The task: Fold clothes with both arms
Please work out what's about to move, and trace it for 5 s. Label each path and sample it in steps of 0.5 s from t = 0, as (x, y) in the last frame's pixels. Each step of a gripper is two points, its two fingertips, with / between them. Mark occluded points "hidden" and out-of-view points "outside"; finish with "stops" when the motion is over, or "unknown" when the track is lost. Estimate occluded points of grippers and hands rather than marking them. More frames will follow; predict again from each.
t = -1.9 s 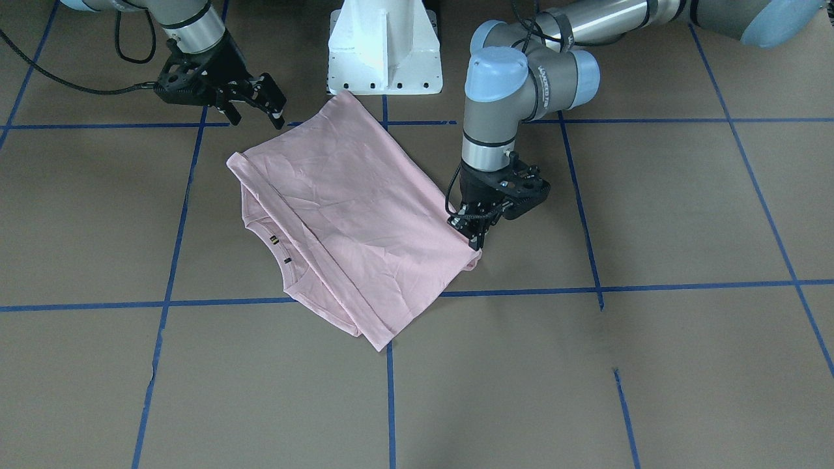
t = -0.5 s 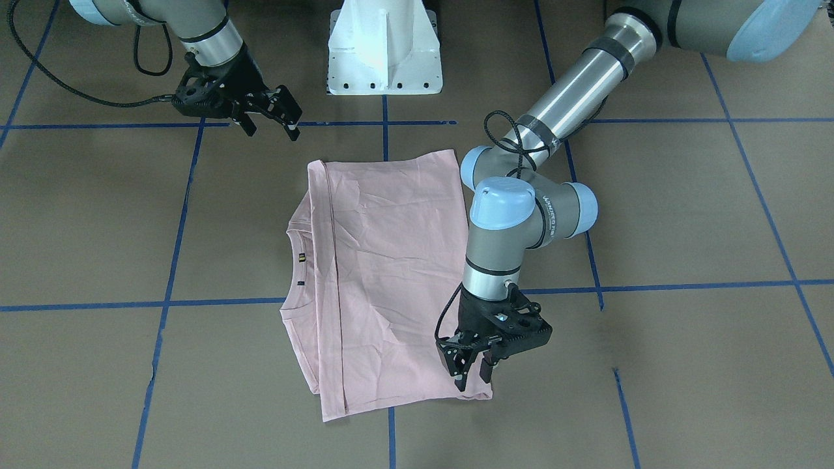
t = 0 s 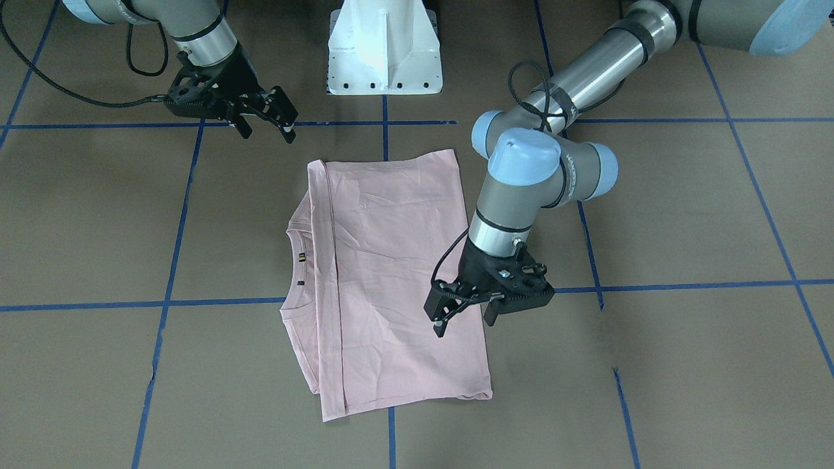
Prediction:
robot's left gripper: (486, 325)/(439, 335) (503, 226)/(465, 241) (478, 171)/(449, 191) (466, 151)/(440, 172) (462, 147)/(438, 166) (458, 152)/(442, 165) (447, 158)/(446, 158) stops
robot's right gripper: (291, 140)/(251, 136) (290, 140)/(249, 137) (290, 141)/(249, 137) (289, 142)/(248, 138) (288, 143)/(247, 140) (287, 144)/(246, 140) (286, 145)/(245, 141) (288, 152)/(249, 145) (314, 173)/(279, 159) (335, 181)/(303, 164) (341, 185)/(309, 166)

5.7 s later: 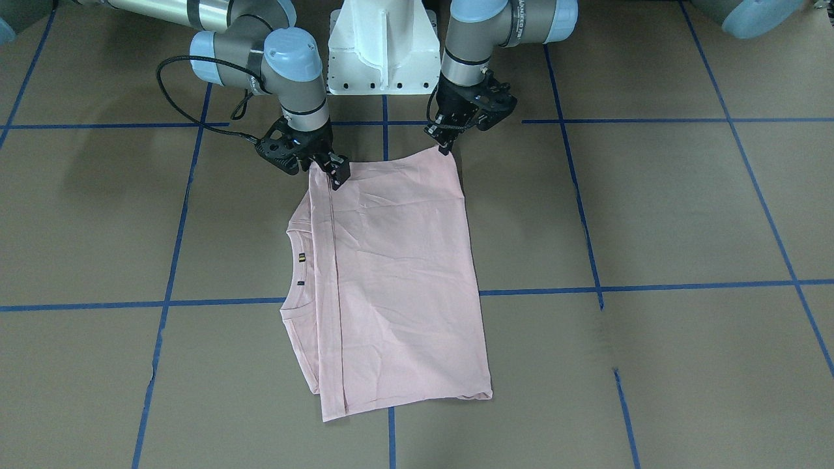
pink T-shirt: (390, 281) (390, 281) (390, 281) (390, 281) (390, 263) (390, 238) (390, 222) (390, 237) (389, 258) (387, 283) (386, 305)
robot's left gripper: (444, 153)/(444, 154) (445, 155)/(445, 155) (445, 155)/(445, 155) (446, 156)/(446, 156) (447, 141)/(447, 142) (449, 107)/(448, 108) (447, 96)/(447, 96) (451, 137)/(451, 138) (456, 190)/(455, 190) (479, 309)/(477, 310) (532, 342)/(509, 359)
robot's right gripper: (338, 186)/(308, 168) (335, 185)/(312, 172) (328, 183)/(322, 179) (330, 182)/(329, 182) (334, 173)/(333, 172) (333, 130)/(332, 130) (333, 128)/(332, 127) (330, 167)/(329, 167) (334, 222)/(333, 222) (346, 317)/(344, 316) (327, 378)/(295, 361)

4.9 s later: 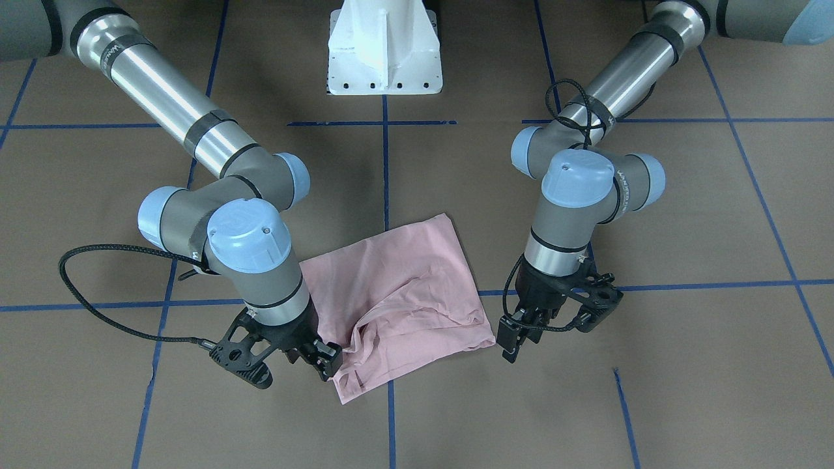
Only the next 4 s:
robot's left gripper: (530, 342)/(509, 358) (560, 337)/(523, 358) (686, 302)/(639, 309) outside/(795, 233) outside outside outside outside outside
robot's right gripper: (327, 374)/(301, 360) (292, 408)/(244, 384) (85, 398)/(16, 387) outside outside outside outside outside outside

